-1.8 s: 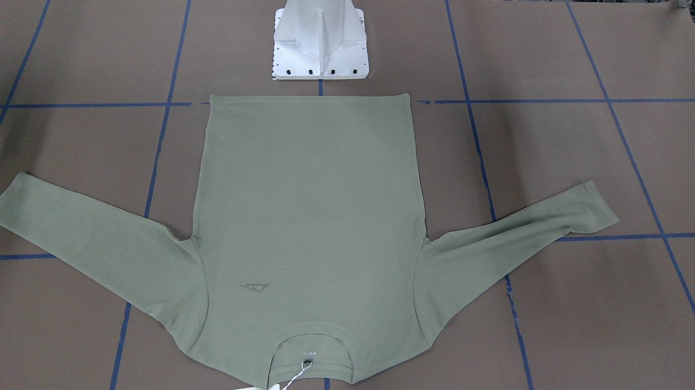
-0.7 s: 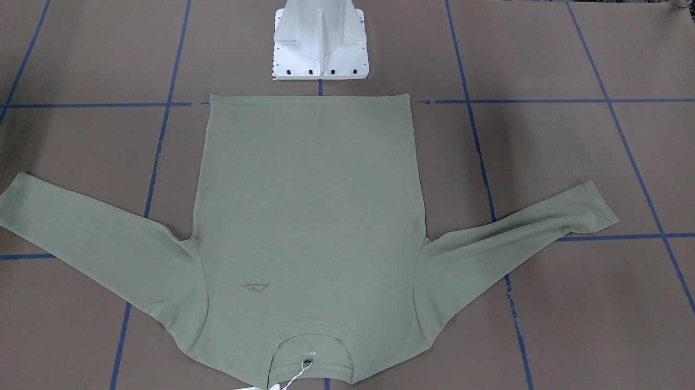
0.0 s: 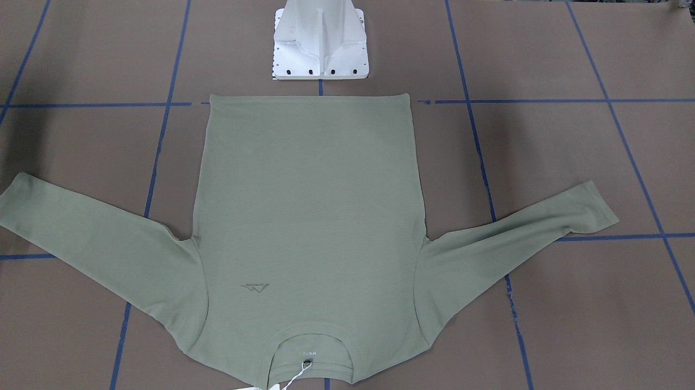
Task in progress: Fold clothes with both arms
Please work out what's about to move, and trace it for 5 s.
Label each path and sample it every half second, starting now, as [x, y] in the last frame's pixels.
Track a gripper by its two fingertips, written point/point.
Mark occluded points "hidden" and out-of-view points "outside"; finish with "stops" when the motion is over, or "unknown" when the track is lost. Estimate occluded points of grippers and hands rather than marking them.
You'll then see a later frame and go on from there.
green long-sleeve shirt: [301, 241] [301, 241] [301, 241] [301, 241] [301, 241] [301, 241] [301, 241] [301, 242] [304, 242] [319, 242] [326, 241]
robot's right gripper: outside [13, 197]/outside [19, 195]/outside [22, 194]/outside [19, 195]/outside [17, 197]/outside [12, 201]/[11, 201] [23, 203]/[22, 203] [89, 224]/[87, 224] [232, 243]/[231, 243] [350, 231]/[349, 232]

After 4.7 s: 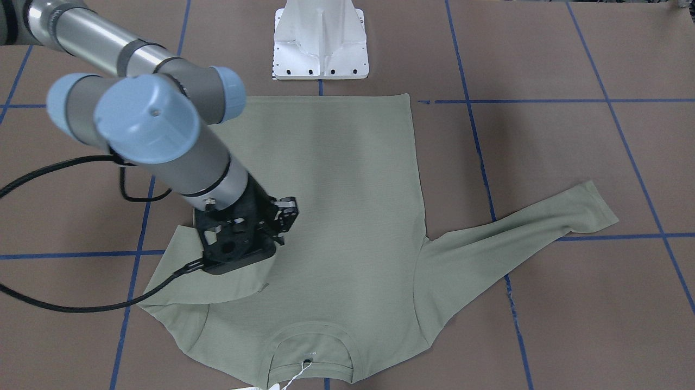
robot's left gripper: outside outside outside outside outside outside [674, 190]/[638, 192] [624, 191]/[594, 199] [617, 195]/[588, 204] [613, 195]/[584, 204] [607, 198]/[587, 204]
robot's right gripper: [277, 244]/[276, 244] [367, 227]/[366, 228] [393, 217]/[392, 217] [425, 202]/[409, 212] [440, 188]/[401, 209] [415, 195]/[372, 209] [322, 209]/[276, 215] [205, 211]/[155, 221] [145, 207]/[94, 218] [140, 203]/[88, 214] [139, 201]/[88, 213]

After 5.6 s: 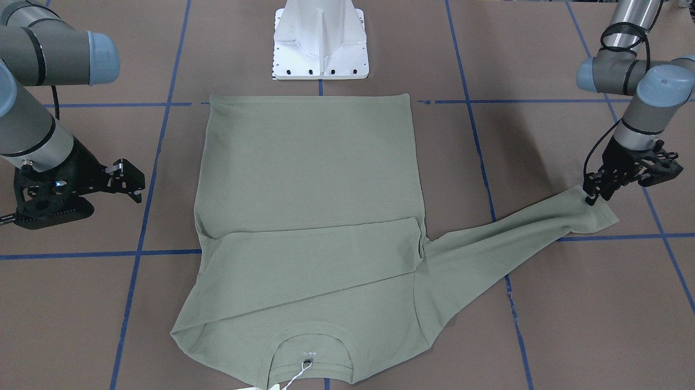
green long-sleeve shirt: [330, 241] [330, 241] [330, 241] [328, 241] [323, 242] [317, 241] [312, 240] stops
robot's left gripper: [604, 199]/[588, 204] [599, 201]/[592, 204] [593, 202]/[592, 202] [574, 210]/[573, 210] [515, 232]/[514, 232] [394, 232]/[393, 232] [260, 184]/[258, 184] [237, 180]/[236, 180] [214, 172]/[208, 173] [242, 178]/[203, 184] [300, 174]/[260, 177]
robot's right gripper: [138, 201]/[87, 212] [138, 201]/[87, 212] [134, 201]/[82, 212] [113, 188]/[62, 197] [81, 173]/[31, 179] [59, 168]/[9, 175] [45, 165]/outside [45, 165]/outside [48, 166]/outside [56, 167]/[8, 176] [90, 161]/[43, 168]

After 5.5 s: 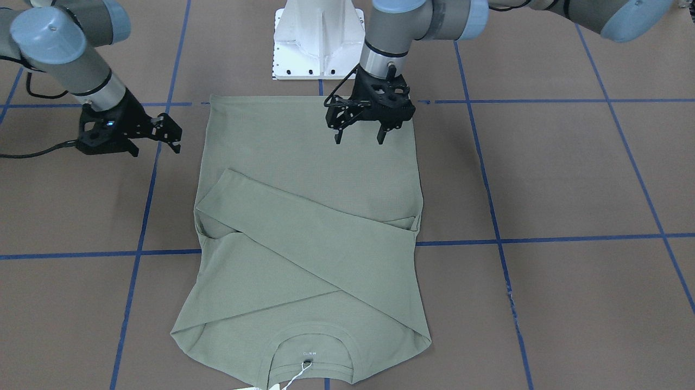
robot's left gripper: [375, 144]/[337, 144] [424, 126]/[386, 124] [428, 123]/[390, 120] [428, 122]/[390, 119] [430, 121]/[392, 118] [430, 120]/[392, 118] [431, 121]/[393, 118] [424, 109]/[390, 111] [414, 95]/[384, 100] stops
robot's right gripper: [175, 154]/[135, 157] [226, 120]/[192, 121] [233, 106]/[200, 106] [231, 106]/[202, 105] [230, 104]/[206, 104] [224, 104]/[217, 104] [222, 102]/[221, 102] stops

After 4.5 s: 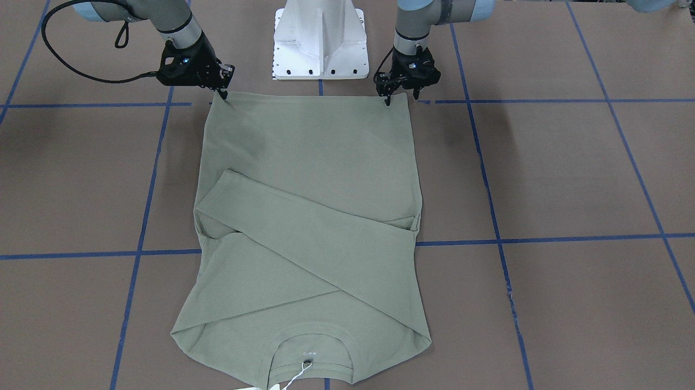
green long-sleeve shirt: [308, 239] [308, 239] [308, 239] [308, 238] [308, 238] [309, 222] [310, 197] [310, 172] [310, 187] [310, 203] [312, 214]
robot's left gripper: [413, 99]/[387, 105] [412, 98]/[389, 103] [412, 99]/[391, 103] [404, 101]/[396, 103] [397, 95]/[396, 95] [401, 72]/[399, 72] [400, 27]/[399, 28] [399, 24]/[397, 24] [408, 60]/[406, 60] [426, 109]/[425, 110] [432, 170]/[431, 170]
robot's right gripper: [225, 100]/[224, 100] [223, 100]/[222, 100] [223, 101]/[222, 101] [222, 102]/[221, 102] [220, 103]/[219, 103] [215, 81]/[214, 81] [214, 36]/[213, 36] [206, 47]/[205, 47] [197, 90]/[196, 90] [196, 143]/[195, 143] [204, 196]/[203, 196]

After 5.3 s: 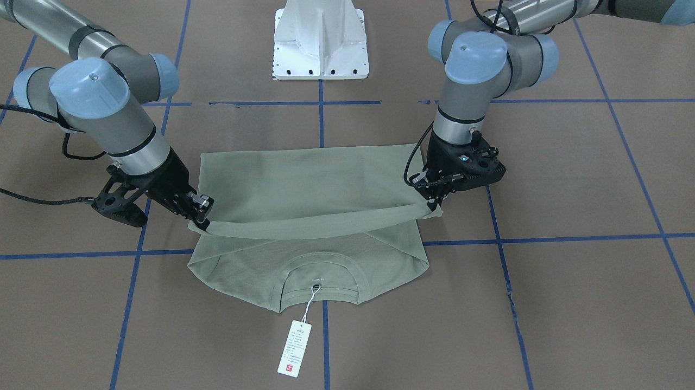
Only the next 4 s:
robot's left gripper: [434, 208]/[432, 208] [437, 240]/[436, 240] [438, 255]/[437, 256] [435, 257]/[433, 258] [435, 259]/[434, 259] [432, 259]/[430, 260] [441, 255]/[418, 262] [445, 244]/[408, 255] [445, 238]/[407, 249]
robot's right gripper: [206, 228]/[204, 228] [208, 256]/[207, 256] [205, 269]/[204, 268] [201, 272]/[200, 272] [199, 274]/[198, 273] [205, 270]/[203, 270] [216, 272]/[187, 261] [225, 223]/[192, 216] [216, 181]/[184, 176]

